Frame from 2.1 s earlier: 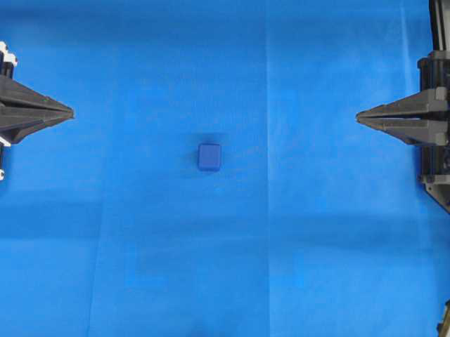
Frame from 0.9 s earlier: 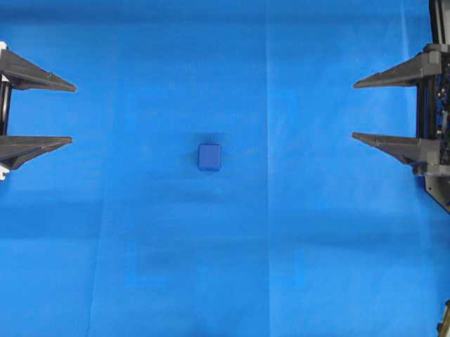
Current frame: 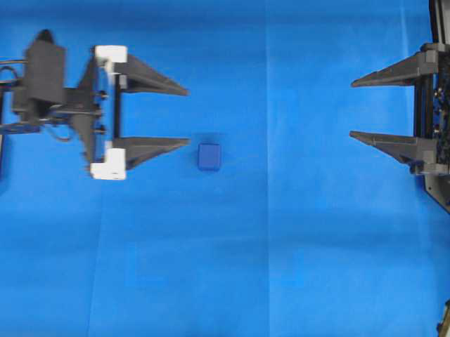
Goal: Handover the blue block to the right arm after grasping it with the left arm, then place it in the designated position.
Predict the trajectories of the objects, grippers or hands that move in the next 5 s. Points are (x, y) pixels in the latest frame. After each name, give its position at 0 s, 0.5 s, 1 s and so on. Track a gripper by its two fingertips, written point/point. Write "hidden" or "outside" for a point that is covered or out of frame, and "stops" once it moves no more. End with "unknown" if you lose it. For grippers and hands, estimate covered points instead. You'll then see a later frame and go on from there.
robot's left gripper: (188, 86)/(187, 148) (229, 91)/(230, 152) (229, 113)/(231, 167) (224, 121)/(224, 174) (224, 121)/(225, 174) (224, 121)/(225, 174) (224, 121)/(225, 173) (225, 128)/(226, 178) (220, 139)/(221, 185) (214, 144)/(215, 187) (215, 144)/(216, 186)

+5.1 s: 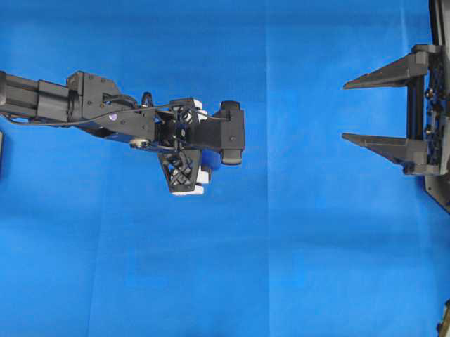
blue block: (210, 157) (209, 154) (208, 151) (208, 149) (207, 147) (205, 142) (205, 142) (205, 141) (205, 138) (186, 130) (170, 125)
robot's left gripper: (215, 147)/(216, 178) (214, 147)/(214, 172) (213, 145)/(213, 171) (215, 143)/(214, 172) (215, 138)/(212, 170) (214, 133)/(212, 166) (214, 132)/(211, 165) (214, 132)/(212, 165) (215, 129)/(213, 163) (201, 119)/(199, 154) (179, 112)/(176, 148)

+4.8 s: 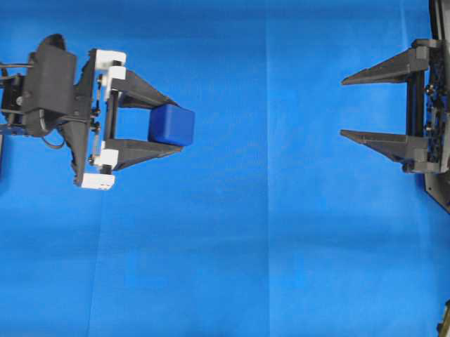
robot's right gripper: (347, 140)/(345, 76) (343, 141)/(342, 76) (343, 144)/(343, 77) (342, 148)/(347, 86) (340, 143)/(349, 95) (339, 142)/(349, 97) (339, 142)/(349, 97) (339, 142)/(349, 97) (339, 142)/(348, 98) (325, 146)/(332, 103) (276, 150)/(275, 109)

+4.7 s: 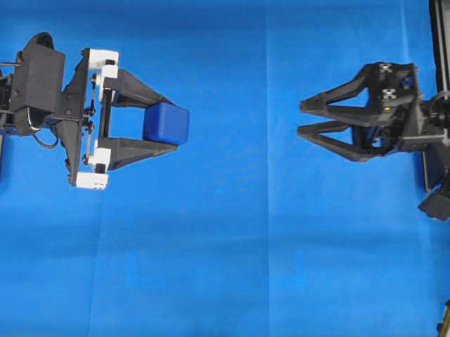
blue block: (167, 124) (167, 124) (167, 124) (166, 124) (166, 124) (166, 125) (167, 126) (178, 128) (205, 128) (238, 124) (252, 123)
robot's left gripper: (179, 111)/(176, 147) (179, 111)/(176, 147) (178, 111)/(176, 147) (178, 111)/(176, 147) (178, 111)/(176, 147) (178, 111)/(176, 147) (179, 111)/(177, 151) (181, 98)/(176, 162) (176, 96)/(171, 161) (176, 97)/(171, 161) (176, 101)/(171, 167)
robot's right gripper: (303, 148)/(308, 108) (250, 149)/(244, 110) (198, 151)/(184, 111) (175, 158)/(158, 121) (171, 151)/(158, 127) (170, 147)/(158, 127) (170, 148)/(158, 129) (170, 151)/(158, 132) (213, 149)/(203, 131) (254, 144)/(247, 124) (255, 144)/(248, 122)

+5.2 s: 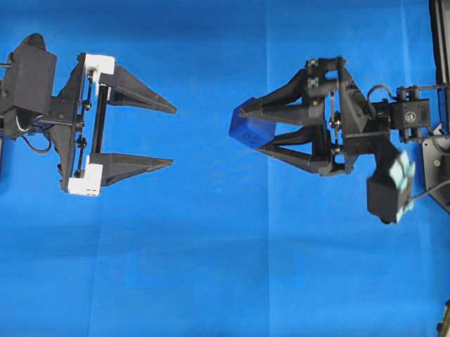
blue block: (252, 124) (255, 130) (260, 128) (260, 128) (260, 129) (261, 129) (261, 129) (263, 131) (279, 137) (279, 138) (271, 141)
robot's right gripper: (255, 146)/(248, 118) (255, 149)/(251, 113) (259, 147)/(256, 111) (259, 147)/(256, 111) (259, 147)/(257, 111) (259, 147)/(257, 111) (259, 148)/(257, 112) (261, 149)/(258, 114) (275, 154)/(274, 123) stops

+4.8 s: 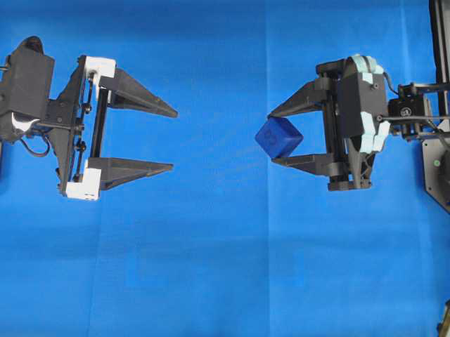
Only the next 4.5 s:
blue block: (279, 138) (258, 146) (234, 155) (213, 164) (206, 167) (204, 168) (209, 167) (216, 166) stops
robot's right gripper: (274, 154)/(273, 122) (265, 158)/(264, 127) (225, 175)/(225, 147) (205, 180)/(206, 155) (195, 183)/(197, 159) (196, 184)/(198, 160) (195, 191)/(199, 152) (196, 188)/(200, 152) (217, 175)/(219, 134) (264, 160)/(264, 112)

